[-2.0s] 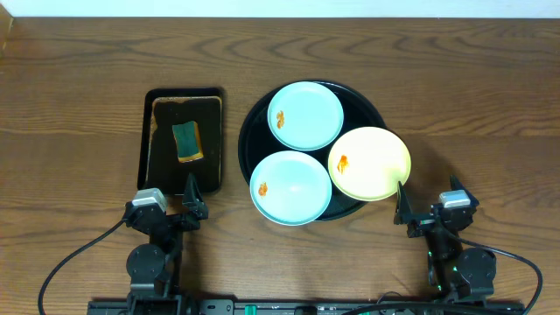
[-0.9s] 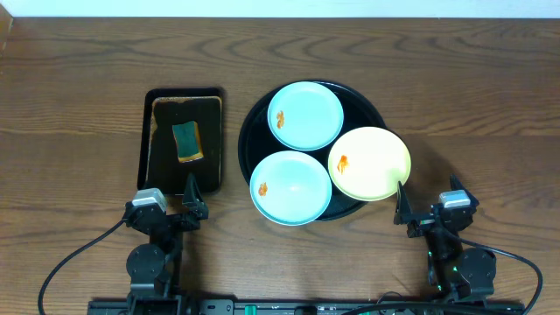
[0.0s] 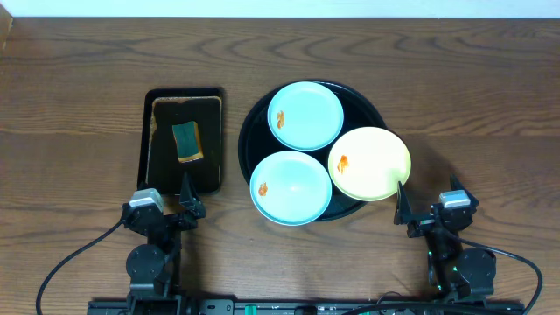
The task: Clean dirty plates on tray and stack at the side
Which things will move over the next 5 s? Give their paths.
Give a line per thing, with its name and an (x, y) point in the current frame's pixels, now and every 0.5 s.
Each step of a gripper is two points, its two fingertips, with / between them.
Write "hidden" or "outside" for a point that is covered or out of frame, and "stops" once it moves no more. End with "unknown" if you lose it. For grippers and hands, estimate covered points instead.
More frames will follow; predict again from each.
robot's left gripper: (148, 184)/(187, 175) (154, 175)/(194, 172) (161, 170)/(202, 170) (169, 147)/(210, 145) (178, 134)/(219, 133) (167, 154)/(205, 136) (161, 150)/(199, 130) (160, 145)/(196, 131) (168, 149)/(197, 139) (181, 152)/(198, 148) (181, 152)/(198, 148)
robot's right gripper: (399, 183)/(447, 176) (399, 183)/(447, 176) (390, 185)/(439, 169) (386, 156)/(433, 139) (363, 129)/(398, 112) (357, 126)/(397, 124) (356, 130)/(396, 131) (361, 142)/(402, 143) stops

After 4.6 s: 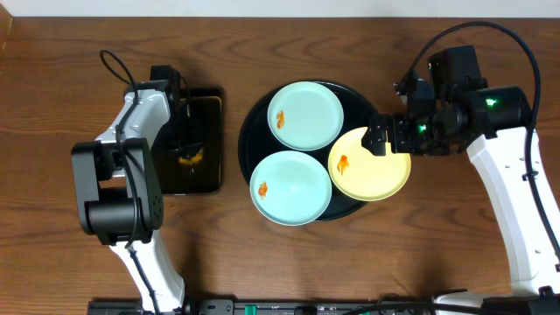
robot's left gripper: (186, 154)/(196, 151) (173, 148)/(202, 141) (172, 142)/(196, 137) (183, 145)/(186, 145) (165, 134)/(191, 129) (175, 144)/(189, 141) (183, 146)/(186, 146) (168, 135)/(194, 129) (182, 134)/(186, 133) (186, 138)/(187, 138) (166, 143)/(192, 137)

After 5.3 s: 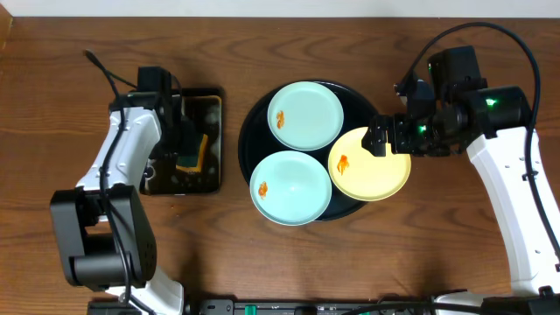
green and yellow sponge: (193, 152) (193, 152) (193, 152) (192, 151) (187, 140) (190, 139) (202, 122) (214, 106) (250, 100) (288, 111) (294, 114)
robot's left gripper: (171, 151)/(192, 149) (181, 152)/(204, 152) (190, 157)/(195, 157) (192, 158)/(193, 158) (186, 144)/(187, 143) (188, 149)/(190, 149) (185, 153)/(187, 153) (181, 124)/(183, 123) (266, 101)/(268, 101) (291, 123)/(292, 122) (293, 120)/(295, 120)
robot's right gripper: (363, 143)/(405, 145) (363, 143)/(405, 145) (363, 143)/(405, 145) (363, 143)/(405, 145) (363, 143)/(405, 144) (363, 141)/(405, 142) (360, 125)/(402, 125) (339, 109)/(367, 109) (336, 115)/(347, 115) (342, 112)/(343, 112) (330, 112)/(337, 113)

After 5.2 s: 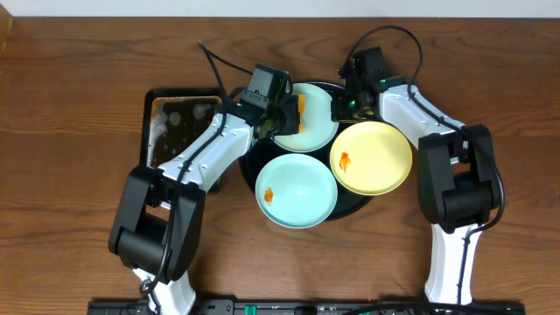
green and yellow sponge: (294, 114) (292, 125) (287, 127) (282, 125) (277, 125) (277, 124) (277, 124) (280, 123) (284, 122) stops
pale green plate: (302, 117) (302, 117) (303, 117) (303, 118) (297, 121) (296, 121) (295, 121) (307, 118) (323, 115) (337, 110) (340, 107)
robot's left gripper: (293, 120)/(295, 120) (291, 135)/(293, 135) (277, 134)/(279, 133) (276, 129)/(278, 129) (267, 132)/(269, 131) (266, 129)/(268, 129) (267, 129)/(268, 129) (269, 129)/(271, 129) (276, 126)/(281, 126) (269, 126)/(279, 126) (274, 117)/(284, 117)
robot's right gripper: (334, 113)/(334, 113) (334, 115)/(334, 115) (337, 119)/(337, 119) (346, 121)/(346, 121) (366, 115)/(366, 115) (341, 101)/(359, 99) (324, 118)/(333, 118) (330, 118)/(330, 118) (352, 105)/(352, 105) (375, 93)/(375, 93) (370, 92)/(370, 92)

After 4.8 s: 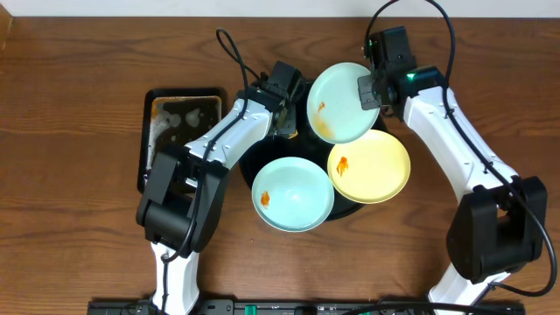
green and yellow sponge: (286, 122) (289, 120) (288, 121) (289, 121) (300, 117) (300, 118) (300, 118) (299, 119) (306, 112) (326, 120) (314, 130)
pale green plate: (343, 103) (335, 112) (335, 114) (343, 114) (345, 114) (345, 114) (345, 114) (345, 114) (345, 115) (333, 119) (334, 120)
robot's left gripper: (271, 124)/(281, 123) (275, 116)/(289, 116) (276, 120)/(278, 120) (276, 111)/(279, 110) (293, 114)/(306, 113) (285, 117)/(308, 111) (288, 117)/(307, 113) (297, 118)/(299, 118) (307, 110)/(309, 110) (326, 122)/(328, 122) (309, 131)/(311, 131)
robot's right gripper: (377, 88)/(377, 88) (367, 98)/(367, 98) (370, 99)/(370, 99) (380, 100)/(380, 100) (382, 99)/(382, 99) (382, 99)/(382, 99) (382, 100)/(382, 100) (382, 101)/(382, 101) (381, 101)/(381, 101) (368, 103)/(368, 103) (369, 104)/(369, 104)

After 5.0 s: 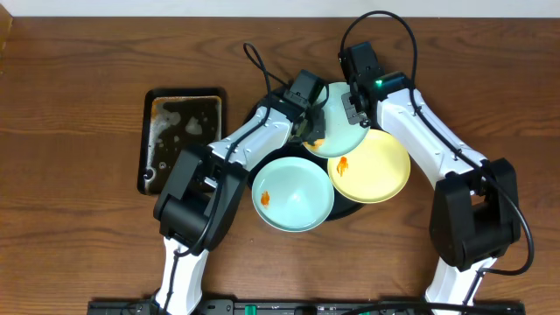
green and yellow sponge: (314, 130) (308, 130) (298, 124) (281, 125) stops
pale green plate: (334, 120) (331, 120) (335, 117) (348, 105) (349, 86) (351, 78) (352, 77) (352, 77) (359, 84) (388, 104) (456, 111)
robot's left gripper: (310, 131)/(312, 131) (301, 130)/(303, 130) (290, 123)/(292, 123) (274, 125)/(276, 125) stops
robot's right gripper: (369, 104)/(369, 104) (365, 105)/(365, 105) (370, 104)/(370, 104) (377, 91)/(377, 91) (377, 66)/(377, 66) (365, 59)/(365, 59) (367, 59)/(367, 59) (367, 59)/(367, 59) (373, 73)/(373, 73) (429, 90)/(429, 90) (520, 109)/(520, 109)

